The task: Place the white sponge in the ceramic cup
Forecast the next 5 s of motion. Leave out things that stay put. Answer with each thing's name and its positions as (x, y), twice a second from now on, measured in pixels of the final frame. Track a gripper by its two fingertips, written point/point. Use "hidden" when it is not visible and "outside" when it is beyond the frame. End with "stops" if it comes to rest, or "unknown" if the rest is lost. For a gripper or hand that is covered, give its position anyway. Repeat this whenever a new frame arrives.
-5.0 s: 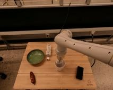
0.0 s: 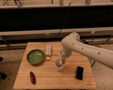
white and yellow sponge: (62, 62) (62, 62) (62, 62) (61, 62) (61, 62) (61, 62) (61, 62) (60, 62) stops
robot's right gripper: (63, 60)/(62, 61) (63, 61)/(62, 61) (63, 61)/(62, 61) (63, 61)/(62, 61) (63, 61)/(62, 61) (63, 61)/(62, 62) (63, 61)/(62, 61) (64, 60)/(60, 62) (66, 59)/(56, 64) (66, 58)/(55, 64) (68, 57)/(56, 63)

